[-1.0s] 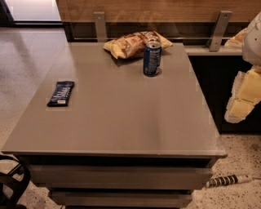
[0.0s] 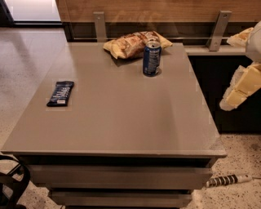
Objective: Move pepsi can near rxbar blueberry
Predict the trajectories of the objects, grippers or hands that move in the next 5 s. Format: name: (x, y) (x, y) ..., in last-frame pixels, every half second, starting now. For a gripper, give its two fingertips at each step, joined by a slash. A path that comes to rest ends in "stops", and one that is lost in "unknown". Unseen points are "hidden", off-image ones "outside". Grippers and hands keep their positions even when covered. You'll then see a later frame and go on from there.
robot gripper with yellow fingers: (223, 106)/(228, 41) (205, 87)/(216, 36) (197, 76)/(209, 31) (187, 70)/(202, 30) (177, 65)/(194, 29) (169, 62)/(188, 30) (166, 63)/(185, 33) (163, 63)/(182, 36) (158, 65)/(176, 39) (154, 67)/(171, 42) (150, 69)/(164, 43)

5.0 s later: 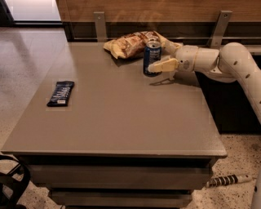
blue Pepsi can: (152, 59) (152, 58) (152, 57) (150, 56) (148, 55) (139, 53) (125, 53) (105, 60) (93, 67) (87, 73) (85, 78)
robot gripper with yellow fingers: (150, 69)/(164, 43) (147, 64)/(159, 46) (145, 60)/(155, 49) (144, 59)/(153, 47) (142, 57)/(152, 46) (132, 56)/(143, 44) (117, 58)/(129, 44) (97, 65)/(109, 48) (84, 72)/(97, 55) (79, 79)/(91, 61) (76, 83)/(89, 65)

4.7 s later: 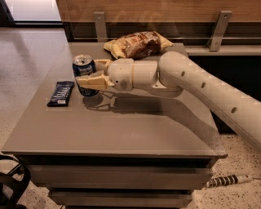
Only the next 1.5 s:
blue Pepsi can: (86, 76) (85, 79) (83, 82) (83, 84)
robot gripper with yellow fingers: (77, 81)/(90, 63) (76, 84)/(88, 66) (75, 86)/(87, 69) (74, 88)/(86, 71)

